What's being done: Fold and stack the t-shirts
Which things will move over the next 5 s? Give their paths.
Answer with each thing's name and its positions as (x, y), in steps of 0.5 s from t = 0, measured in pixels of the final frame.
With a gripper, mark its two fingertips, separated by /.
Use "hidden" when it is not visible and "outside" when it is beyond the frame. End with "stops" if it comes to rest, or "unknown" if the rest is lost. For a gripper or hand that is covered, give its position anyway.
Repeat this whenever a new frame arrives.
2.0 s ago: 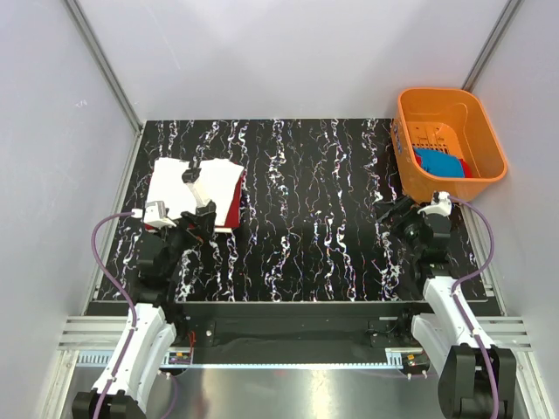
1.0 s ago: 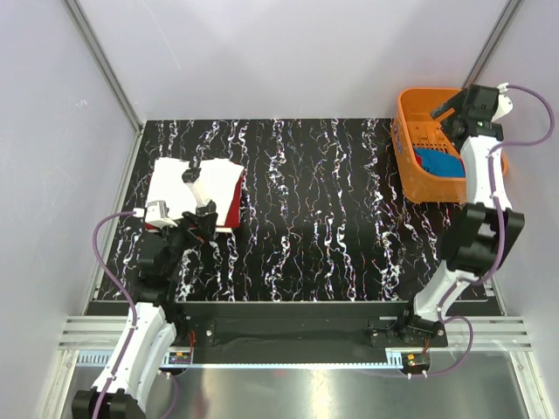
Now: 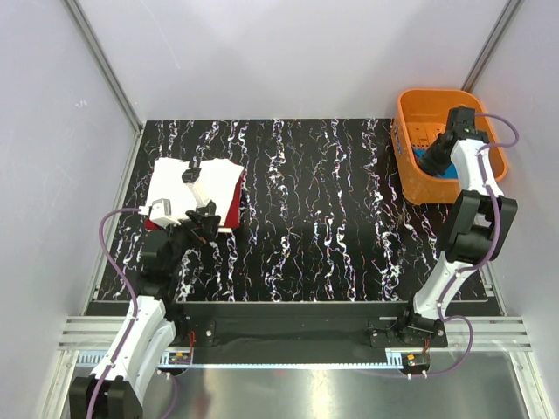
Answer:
blue t-shirt: (438, 166) (435, 163) (434, 147) (423, 135) (370, 176) (351, 189) (351, 189) (350, 190) (344, 190) stops
red t-shirt: hidden (428, 161) (413, 140) (408, 132) (389, 157) (354, 175) (354, 175) (354, 174) (374, 163) (401, 173) (419, 179)
right gripper: (420, 163)/(425, 168) (418, 147)/(422, 151) (424, 113)/(428, 118) (423, 92)/(428, 100) (391, 125)/(407, 139) (380, 167)/(397, 180) (353, 172)/(370, 178) (366, 171)/(372, 175) (389, 109)/(396, 115) (395, 140)/(408, 150) (396, 167)/(413, 178)

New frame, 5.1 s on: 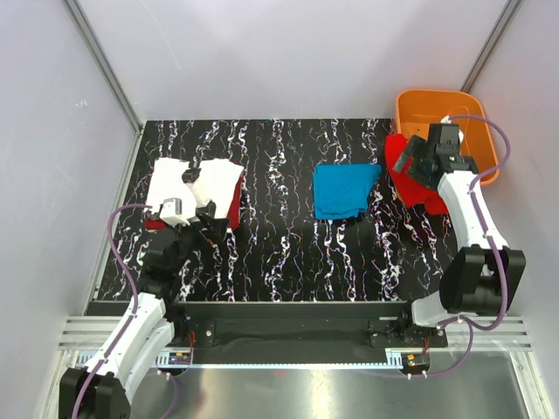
blue t-shirt: (344, 190) (344, 190) (344, 190) (344, 190) (344, 190) (344, 190) (344, 190) (344, 190) (344, 190) (333, 197) (307, 216)
red t-shirt: (419, 179) (422, 175) (425, 169) (439, 129) (431, 144) (431, 144) (436, 141) stops
left gripper: (228, 219)/(218, 244) (228, 219)/(218, 244) (228, 219)/(218, 244) (229, 219)/(219, 245) (230, 219)/(220, 245) (230, 219)/(220, 245) (231, 219)/(221, 245) (231, 219)/(222, 246) (233, 220)/(224, 246) (238, 222)/(228, 247) (248, 221)/(237, 249)
right gripper: (395, 169)/(412, 181) (401, 186)/(414, 195) (412, 185)/(419, 193) (437, 95)/(452, 110) (398, 159)/(416, 178) (351, 196)/(364, 205) (376, 171)/(389, 180) (348, 198)/(363, 204) (328, 209)/(340, 212) (326, 203)/(331, 205) (319, 183)/(323, 188)

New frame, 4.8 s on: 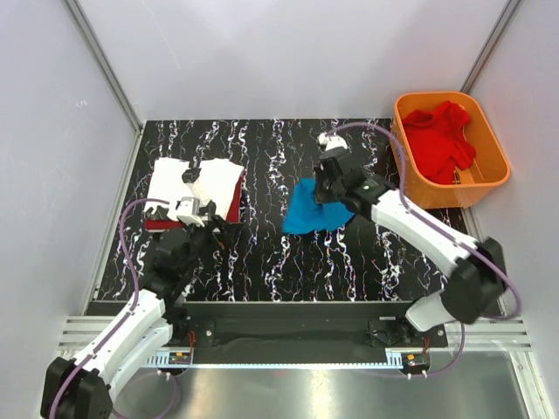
blue t-shirt: (317, 208) (293, 229) (288, 253) (286, 260) (287, 260) (291, 247) (307, 196) (317, 200) (322, 201) (307, 201) (306, 206)
left gripper: (243, 223)/(232, 249) (256, 217)/(244, 249) (250, 225)/(238, 253) (249, 227)/(236, 254) (249, 228)/(236, 255) (252, 227)/(240, 254) (264, 218)/(254, 241) (283, 207)/(279, 232) (294, 201)/(293, 216) (262, 189)/(260, 195) (251, 184)/(249, 189)
right gripper: (316, 197)/(321, 201) (323, 161)/(326, 170) (309, 228)/(321, 230) (294, 230)/(310, 228) (298, 211)/(307, 212) (307, 188)/(313, 190) (334, 134)/(337, 139) (330, 145)/(333, 151) (342, 149)/(345, 155) (366, 155)/(368, 161) (377, 155)/(380, 160)

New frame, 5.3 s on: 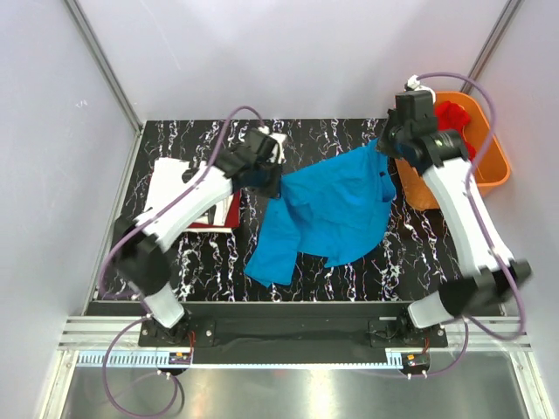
blue t-shirt: (326, 213) (327, 219) (327, 219) (327, 219) (327, 219) (327, 219) (327, 219) (330, 217) (338, 213) (342, 209) (342, 209)
stack of folded white and dark red shirts: (194, 195) (194, 195) (192, 195) (154, 196) stops
left gripper: (279, 190)/(276, 197) (282, 173)/(273, 202) (262, 179)/(260, 201) (224, 179)/(227, 198) (242, 180)/(244, 206) (230, 189)/(239, 217) (243, 203)/(251, 231) (271, 216)/(270, 246) (308, 223)/(298, 252) (332, 228)/(320, 255) (324, 247)/(316, 266)
right gripper: (378, 144)/(382, 149) (376, 163)/(391, 174) (362, 194)/(378, 204) (363, 207)/(381, 218) (365, 213)/(384, 225) (365, 217)/(381, 228) (373, 204)/(381, 211) (383, 172)/(386, 177) (389, 138)/(392, 144) (388, 129)/(392, 135) (387, 129)/(390, 135)

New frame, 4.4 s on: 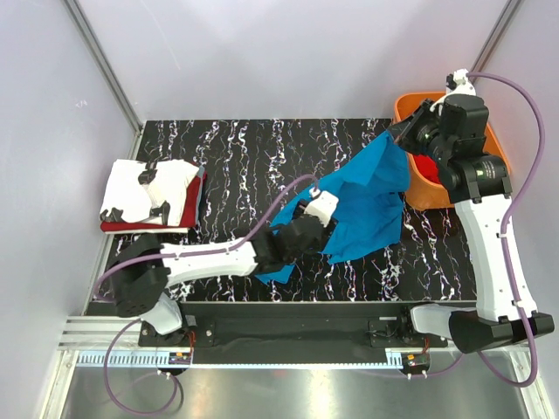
blue t-shirt: (342, 209) (342, 209) (341, 208) (339, 209) (332, 212) (279, 210) (332, 194) (318, 201) (299, 163) (299, 92) (303, 181)
left gripper: (335, 223)/(321, 251) (326, 242)/(317, 263) (317, 260)/(313, 275) (297, 257)/(295, 266) (260, 225)/(257, 232) (170, 162)/(172, 169) (79, 146)/(82, 151) (138, 125)/(140, 130) (193, 97)/(193, 103) (193, 95)/(192, 101) (207, 203)/(205, 208)
right gripper: (389, 129)/(392, 135) (387, 129)/(390, 135) (385, 129)/(389, 135) (384, 131)/(388, 137) (385, 135)/(388, 141) (401, 124)/(404, 130) (523, 130)/(520, 136) (472, 92)/(471, 97) (400, 56)/(403, 61) (414, 67)/(417, 73) (394, 185)/(398, 191)

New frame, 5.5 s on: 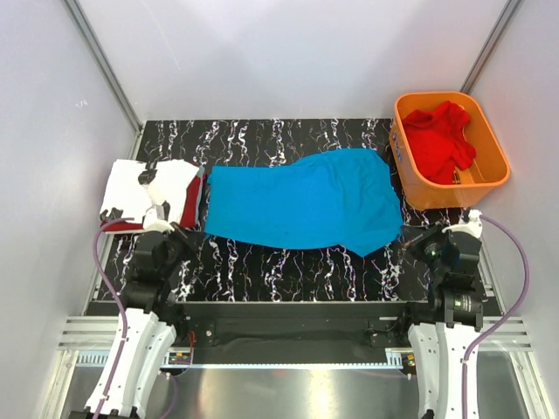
blue t-shirt: (307, 202) (307, 201) (306, 195) (303, 194) stops
left gripper: (200, 234)/(198, 239) (204, 229)/(202, 234) (201, 215)/(200, 219) (203, 204)/(203, 212) (202, 191)/(205, 206) (198, 186)/(206, 206) (187, 202)/(211, 221) (184, 212)/(213, 229) (196, 216)/(215, 228) (207, 220)/(217, 228) (218, 216)/(223, 221)
right gripper: (404, 243)/(407, 248) (399, 216)/(402, 222) (399, 185)/(402, 191) (391, 166)/(396, 174) (381, 150)/(390, 163) (377, 161)/(390, 176) (371, 214)/(387, 231) (375, 216)/(387, 234) (375, 213)/(384, 227) (375, 211)/(381, 219) (376, 210)/(380, 217)

